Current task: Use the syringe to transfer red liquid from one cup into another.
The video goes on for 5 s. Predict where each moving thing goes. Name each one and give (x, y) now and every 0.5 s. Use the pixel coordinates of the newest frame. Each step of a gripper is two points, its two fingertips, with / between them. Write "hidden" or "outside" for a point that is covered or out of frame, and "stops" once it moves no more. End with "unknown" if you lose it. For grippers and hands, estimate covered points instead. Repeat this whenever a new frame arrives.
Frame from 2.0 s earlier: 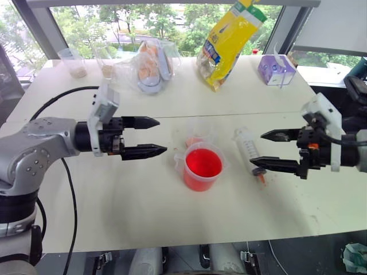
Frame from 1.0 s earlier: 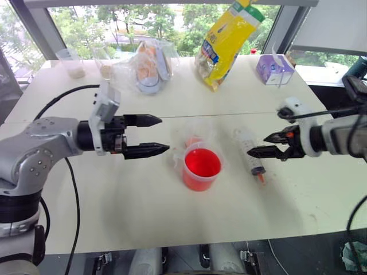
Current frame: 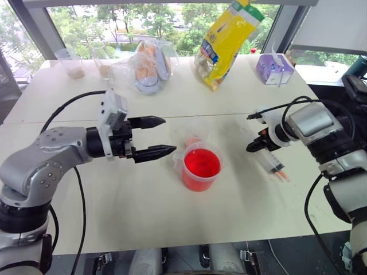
clear plastic syringe with orange tip: (262, 153) (246, 112) (216, 109) (203, 136) (203, 138) (203, 137) (203, 137) (204, 136) (205, 137) (207, 133) (208, 132)
left gripper: (166, 121)/(177, 148) (171, 105)/(179, 132) (181, 94)/(186, 122) (191, 103)/(194, 132) (200, 109)/(195, 140) (193, 99)/(197, 126) (198, 88)/(202, 115) (209, 101)/(210, 112) (214, 105)/(214, 109) (217, 101)/(217, 105) (218, 97)/(217, 101)
right gripper: (258, 140)/(246, 150) (237, 101)/(228, 106) (213, 100)/(200, 111) (201, 124)/(189, 135) (201, 125)/(188, 138) (201, 125)/(188, 137) (201, 125)/(187, 138) (202, 124)/(189, 137) (203, 125)/(190, 136) stops

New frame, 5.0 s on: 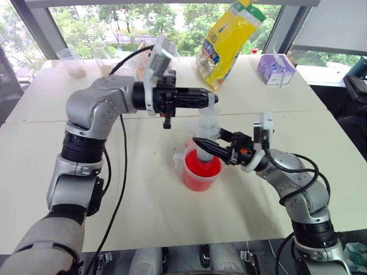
clear plastic syringe with orange tip: (208, 132) (205, 132) (211, 94) (212, 76) (206, 93) (205, 97) (204, 100) (202, 102) (202, 101) (201, 100) (199, 97)
left gripper: (218, 97)/(217, 101) (198, 85)/(202, 113) (160, 88)/(167, 112) (169, 75)/(178, 100) (192, 60)/(202, 87) (208, 60)/(221, 84) (214, 68)/(215, 71) (210, 74)/(212, 77) (207, 77)/(208, 80) (206, 77)/(207, 80) (182, 66)/(191, 84)
right gripper: (205, 127)/(192, 138) (202, 127)/(189, 139) (208, 92)/(193, 103) (209, 71)/(196, 80) (203, 86)/(192, 95) (202, 90)/(191, 100) (201, 93)/(190, 103) (200, 95)/(189, 104) (200, 91)/(189, 100) (199, 89)/(188, 98) (198, 86)/(186, 95)

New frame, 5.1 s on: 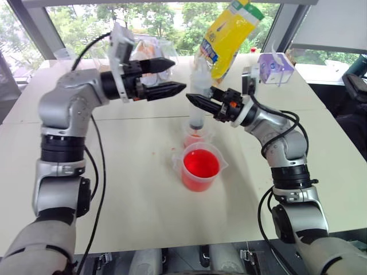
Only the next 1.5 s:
clear plastic syringe with orange tip: (199, 97) (219, 113) (243, 133) (258, 150)
left gripper: (175, 63)/(186, 85) (172, 76)/(183, 100) (173, 93)/(183, 116) (174, 108)/(184, 131)
right gripper: (197, 85)/(185, 95) (215, 101)/(204, 109) (237, 121)/(228, 128) (259, 135)/(242, 143)

